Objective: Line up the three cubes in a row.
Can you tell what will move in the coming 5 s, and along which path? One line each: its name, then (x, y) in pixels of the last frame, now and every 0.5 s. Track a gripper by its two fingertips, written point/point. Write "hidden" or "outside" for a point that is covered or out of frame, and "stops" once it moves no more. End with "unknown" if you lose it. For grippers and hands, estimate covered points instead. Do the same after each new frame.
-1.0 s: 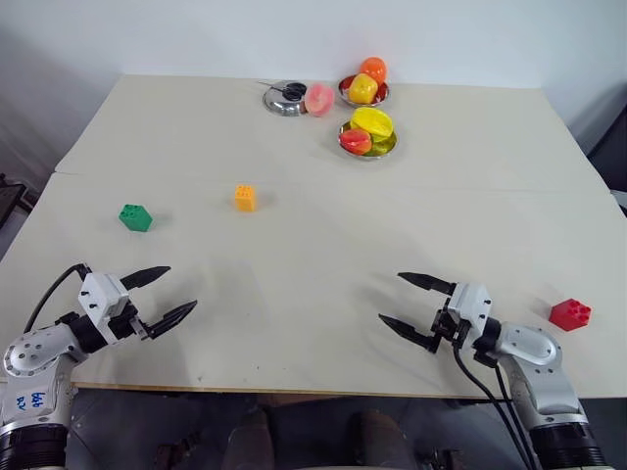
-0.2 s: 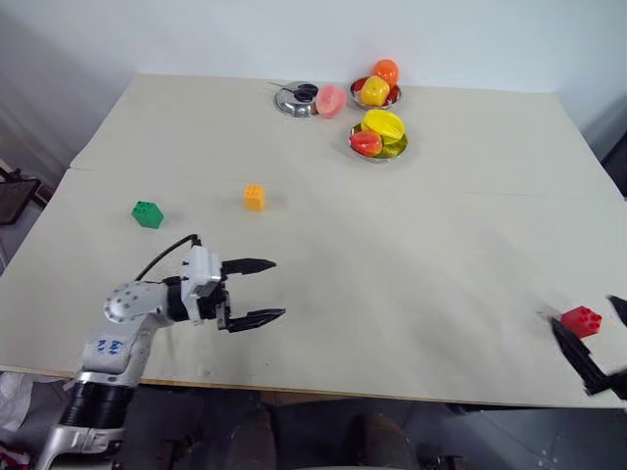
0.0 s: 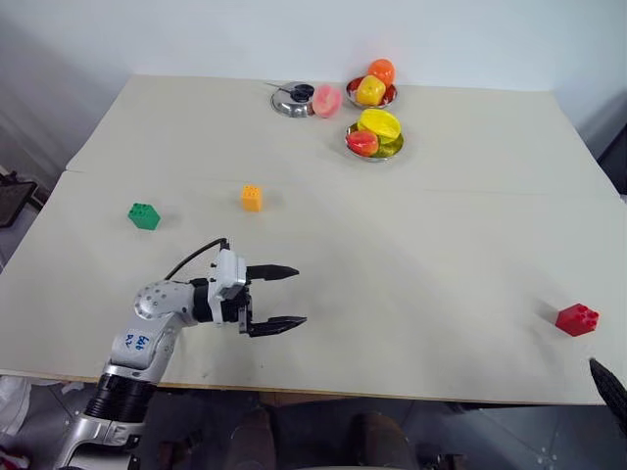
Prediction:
red cube: (577, 319) (579, 319) (576, 316) (498, 296) (416, 281) (412, 259) (411, 260) (412, 261) (413, 262) (416, 263) (425, 265)
green cube: (144, 216) (147, 218) (145, 219) (141, 221) (148, 216) (134, 222) (130, 223) (131, 223) (132, 222) (135, 219) (295, 243)
orange cube: (252, 198) (253, 200) (251, 200) (247, 201) (255, 198) (242, 200) (239, 201) (241, 200) (242, 200) (246, 199) (255, 196)
left gripper: (300, 272)/(308, 318) (304, 277)/(313, 325) (296, 279)/(307, 328) (298, 277)/(306, 330) (275, 280)/(286, 326) (272, 284)/(284, 329) (221, 275)/(242, 314) (169, 256)/(198, 280) (148, 236)/(177, 248) (132, 215)/(156, 213) (299, 232)/(306, 251)
right gripper: (625, 331)/(590, 358) (625, 304)/(598, 335) (581, 300)/(560, 328) (495, 283)/(485, 308) (409, 268)/(408, 295) (404, 250)/(405, 272) (416, 209)/(423, 258) (419, 224)/(415, 273) (413, 234)/(402, 282) (409, 243)/(392, 290) (477, 264)/(451, 308)

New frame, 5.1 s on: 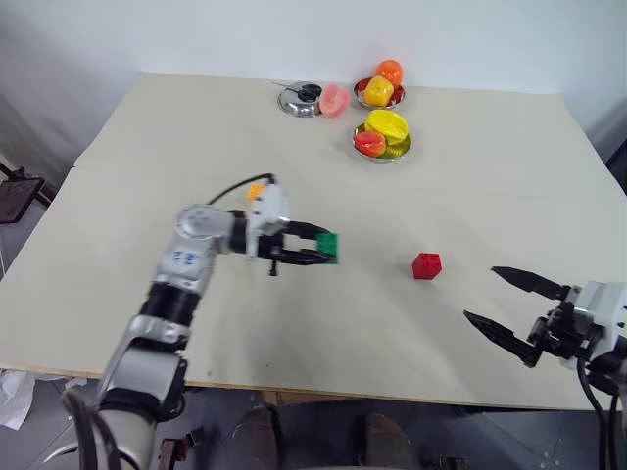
red cube: (426, 265) (427, 266) (423, 264) (411, 260) (423, 264) (421, 263) (420, 263) (421, 263) (419, 263) (417, 262) (413, 261)
green cube: (327, 248) (362, 258) (350, 260) (338, 259) (350, 259) (348, 259) (347, 259) (347, 259) (346, 259) (343, 259) (340, 259)
orange cube: (257, 196) (259, 196) (254, 197) (239, 200) (256, 197) (252, 196) (254, 200) (269, 221) (292, 258) (288, 257) (283, 257)
left gripper: (332, 235)/(336, 258) (365, 247)/(370, 265) (333, 243)/(339, 267) (241, 223)/(256, 263) (133, 267)/(177, 285) (216, 208)/(251, 218) (247, 201)/(272, 204) (267, 217)/(281, 229) (292, 249)/(300, 272) (251, 253)/(257, 285) (201, 261)/(206, 303)
right gripper: (491, 268)/(463, 311) (527, 290)/(490, 332) (508, 288)/(473, 329) (441, 260)/(419, 305) (421, 251)/(402, 297) (425, 251)/(405, 297) (437, 256)/(413, 301) (452, 264)/(425, 307) (457, 270)/(430, 314) (470, 278)/(446, 322) (488, 286)/(466, 330)

